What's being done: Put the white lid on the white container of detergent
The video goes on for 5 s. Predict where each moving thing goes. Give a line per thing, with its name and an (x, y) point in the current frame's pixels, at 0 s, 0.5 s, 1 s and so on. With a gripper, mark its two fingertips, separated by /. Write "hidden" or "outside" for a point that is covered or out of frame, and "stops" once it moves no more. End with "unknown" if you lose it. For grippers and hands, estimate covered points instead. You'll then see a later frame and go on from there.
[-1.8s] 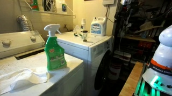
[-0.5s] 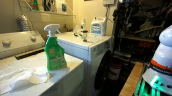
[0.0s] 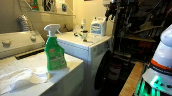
small white lid: (95, 37) (95, 37) (95, 37) (95, 37) (95, 37) (95, 37) (95, 37) (95, 36) (95, 36) (95, 36) (96, 32)
gripper: (112, 20)/(107, 21) (106, 26)/(101, 27) (104, 28)/(99, 29) (103, 29)/(99, 29) (102, 31)/(97, 32) (101, 33)/(96, 33) (99, 33)/(94, 33) (97, 34)/(92, 35) (96, 35)/(92, 36) (95, 36)/(93, 36) (96, 34)/(94, 35)

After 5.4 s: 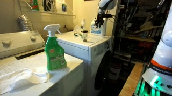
small white lid: (98, 28) (103, 20) (106, 15) (109, 14) (110, 13) (109, 13) (107, 14) (106, 15) (106, 15) stops
gripper: (99, 28)/(97, 28) (105, 17)/(103, 17) (108, 14)/(105, 15) (110, 14)/(107, 14) (112, 13)/(110, 13) (110, 13)/(108, 13) (108, 14)/(106, 14) (107, 14)/(105, 14) (107, 16)/(104, 16) stops

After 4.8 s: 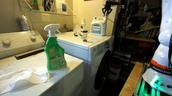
gripper: (107, 17)/(104, 16) (107, 16)/(104, 17) (107, 17)/(105, 17) (107, 17)/(105, 17) (108, 16)/(105, 16) (107, 16)/(105, 16) (107, 17)/(105, 17) (107, 17)/(105, 17) (108, 17)/(104, 17) (109, 15)/(103, 15) (111, 11)/(106, 9)

